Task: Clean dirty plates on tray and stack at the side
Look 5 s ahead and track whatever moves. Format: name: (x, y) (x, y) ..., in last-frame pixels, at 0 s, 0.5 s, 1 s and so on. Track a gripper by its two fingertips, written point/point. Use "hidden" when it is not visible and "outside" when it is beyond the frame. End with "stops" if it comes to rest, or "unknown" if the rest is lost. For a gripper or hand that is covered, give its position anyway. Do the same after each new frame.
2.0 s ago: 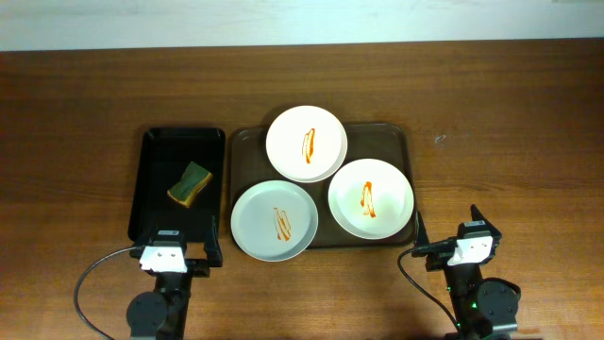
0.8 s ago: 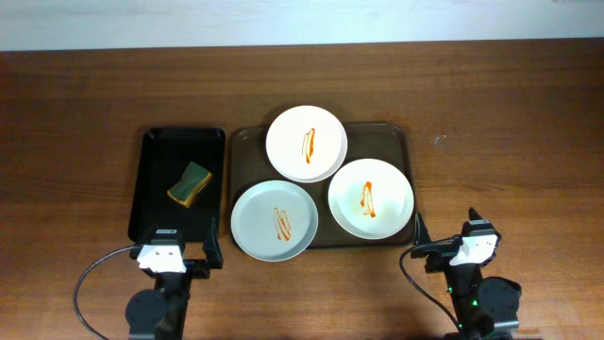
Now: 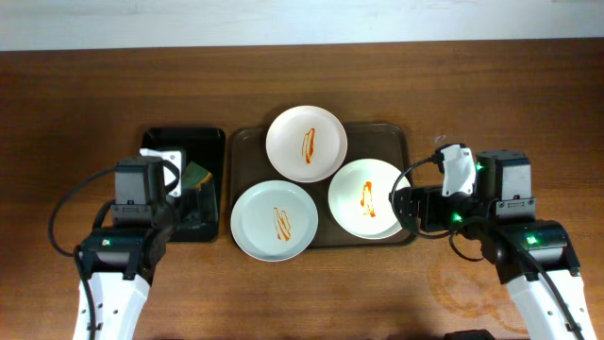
green and yellow sponge: (190, 184) (189, 186) (189, 190) (188, 170) (198, 168) (231, 174) (264, 199) (285, 212) (296, 220) (295, 222) (272, 216)
robot's left gripper: (162, 196)/(212, 192) (185, 182)/(205, 185) (193, 191)/(193, 191) (189, 166)/(189, 166) (199, 166)/(199, 166) (223, 172)/(223, 172) (267, 202)/(267, 202) (285, 214)/(285, 214) (297, 219)/(297, 219) (295, 221)/(295, 221) (274, 215)/(274, 215)
robot's right gripper: (391, 196)/(431, 192) (343, 208)/(372, 200) (346, 207)/(372, 201) (313, 215)/(328, 214) (310, 224)/(319, 224) (311, 228)/(312, 228) (314, 216)/(314, 216) stops

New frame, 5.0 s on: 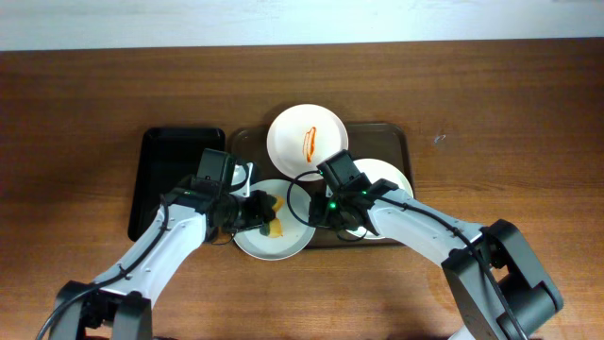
green and yellow sponge: (272, 216) (280, 221) (262, 209) (195, 188) (184, 195) (184, 195) (184, 195) (184, 195) (213, 188) (266, 186) (342, 217)
pale blue plate: (274, 219) (273, 218) (275, 224) (310, 200) (316, 170) (384, 172) (452, 173) (467, 174) stops
cream white plate: (371, 198) (371, 198) (371, 198) (371, 198) (371, 198) (371, 198) (371, 198) (371, 198) (358, 206) (342, 215) (342, 215)
robot's left gripper: (274, 215)/(274, 215) (281, 222)/(281, 222) (262, 206)/(262, 206) (195, 188)/(195, 188) (181, 195)/(181, 195) (180, 195)/(180, 195) (180, 195)/(180, 195) (181, 195)/(181, 195) (185, 194)/(185, 194) (284, 179)/(284, 179) (360, 217)/(360, 217)
robot's right gripper: (314, 217)/(314, 217) (314, 217)/(314, 217) (316, 221)/(316, 221) (349, 183)/(349, 183) (348, 154)/(348, 154) (432, 146)/(432, 146) (496, 170)/(509, 180) (403, 216)/(416, 221) (399, 222)/(404, 225) (380, 228)/(381, 228) (380, 228)/(381, 228)

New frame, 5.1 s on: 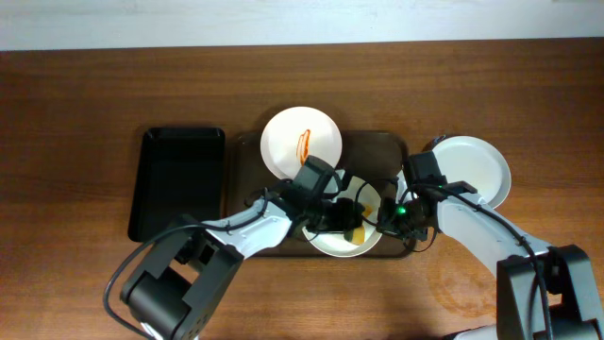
green and yellow sponge: (357, 223) (336, 218) (337, 202) (294, 194) (233, 189) (225, 187) (210, 184) stops
cream white plate: (342, 215) (342, 215) (342, 215) (341, 216) (363, 203) (407, 185) (433, 161) (471, 153) (441, 129) (438, 132) (446, 147)
robot's left gripper: (361, 224)/(361, 224) (339, 218)/(339, 218) (337, 201)/(337, 201) (298, 195)/(298, 195) (232, 189)/(232, 189) (226, 188)/(226, 188) (201, 183)/(201, 183) stops
robot's right gripper: (380, 228)/(381, 228) (380, 228)/(381, 228) (381, 228)/(381, 228) (380, 228)/(380, 228) (406, 205)/(406, 205) (422, 177)/(423, 177) (452, 163)/(453, 163) (496, 160)/(510, 170) (448, 115)/(454, 118) (445, 143)/(450, 145) (457, 178)/(462, 179)

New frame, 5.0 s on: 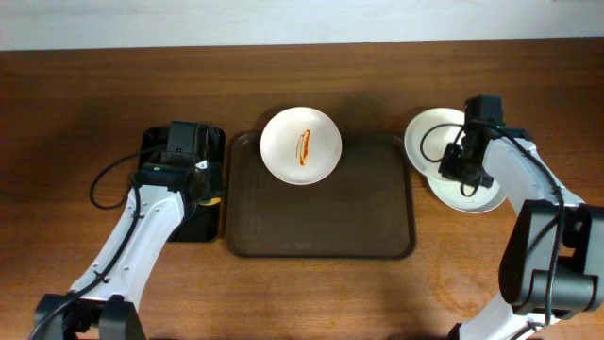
green and yellow sponge: (210, 184) (210, 184) (211, 184) (218, 182) (297, 187) (318, 195) (303, 182) (298, 184) (293, 197) (321, 205) (292, 200)
cream white plate: (444, 144) (461, 166) (469, 172) stops
pinkish white plate: (301, 145) (301, 145) (301, 145) (307, 164) (311, 197) (311, 199) (311, 200) (314, 201) (317, 202) stops
robot's left gripper: (205, 183)/(205, 183) (205, 183)/(205, 183) (207, 183)/(207, 183) (212, 182)/(212, 182) (305, 185)/(305, 185) (332, 194)/(332, 194) (298, 206)/(298, 206) (325, 199)/(325, 199) (292, 202)/(292, 202) (324, 205)/(324, 205) (291, 201)/(291, 201)
robot's right gripper: (456, 174)/(461, 175) (471, 196)/(482, 200) (343, 144)/(356, 144) (343, 165)/(343, 165) (350, 204)/(350, 204) (350, 204)/(350, 204) (351, 204)/(351, 204) (351, 204)/(351, 204) (357, 204)/(357, 204) stops

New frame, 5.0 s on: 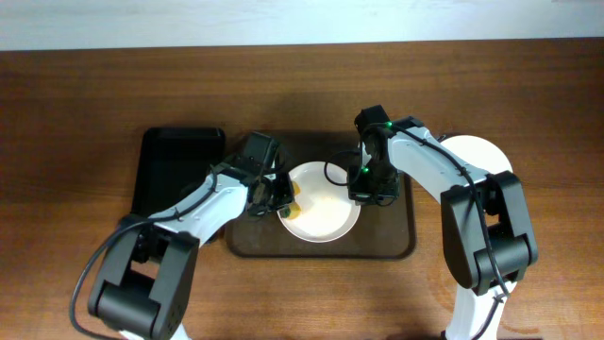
green and yellow sponge: (290, 199) (231, 185) (193, 184) (193, 183) (205, 178) (208, 178) (204, 179) (196, 182) (199, 181) (209, 178) (211, 176)
pinkish white plate: (319, 202) (335, 170) (359, 153) (389, 145) (462, 152) (474, 171) stops
small black tray: (178, 184) (178, 184) (178, 184) (178, 184) (178, 184) (178, 184) (175, 186) (167, 189) (168, 188) (177, 185) (182, 183)
robot's left gripper: (289, 200)/(289, 200) (212, 179)/(212, 179) (187, 190)/(187, 190) (195, 184)/(195, 184) (192, 180)/(203, 180) (190, 172)/(197, 172) (212, 186)/(212, 186) (195, 183)/(195, 183) (212, 183)/(212, 183) (226, 171)/(226, 171) (212, 176)/(219, 176)
robot's right gripper: (358, 203)/(359, 203) (401, 156)/(402, 156) (386, 147)/(386, 147) (430, 146)/(430, 146) (518, 175)/(519, 175) (510, 184)/(517, 189) (477, 169)/(487, 174) (477, 169)/(487, 174) (477, 169)/(487, 174) (477, 169)/(487, 174) (460, 164)/(483, 170)

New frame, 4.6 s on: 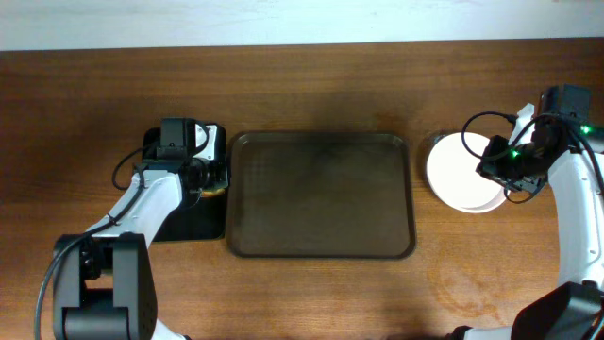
robot's left gripper: (228, 171)/(228, 171) (188, 196)/(224, 192) (165, 210)/(214, 206) (157, 218)/(209, 216) (157, 218)/(210, 217) (157, 219)/(210, 217) (157, 219)/(210, 217) (150, 218)/(204, 215) (150, 212)/(203, 211) (157, 217)/(209, 218) (157, 217)/(209, 218)
robot's right gripper: (477, 169)/(487, 174) (421, 164)/(464, 166) (434, 207)/(484, 204) (439, 226)/(492, 222) (445, 228)/(503, 219) (425, 207)/(478, 197) (419, 215)/(469, 204) stops

